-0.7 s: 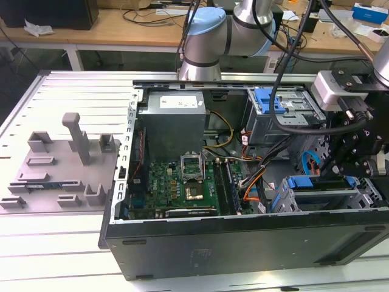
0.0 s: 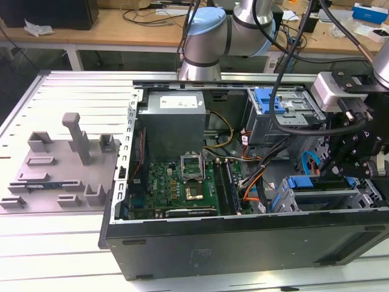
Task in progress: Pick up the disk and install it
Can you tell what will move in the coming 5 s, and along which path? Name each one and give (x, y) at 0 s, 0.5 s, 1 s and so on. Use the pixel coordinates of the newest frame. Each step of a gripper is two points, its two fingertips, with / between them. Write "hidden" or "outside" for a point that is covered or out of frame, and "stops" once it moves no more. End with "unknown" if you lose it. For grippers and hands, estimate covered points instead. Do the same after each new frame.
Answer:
gripper: (327, 171)/(328, 175) (327, 172)/(328, 175) (327, 172)/(328, 175) (328, 171)/(329, 175) (328, 172)/(329, 175) (327, 172)/(329, 175) (327, 172)/(328, 176) (326, 173)/(328, 177) (326, 170)/(329, 177) (330, 155)/(339, 172) (337, 141)/(347, 158)

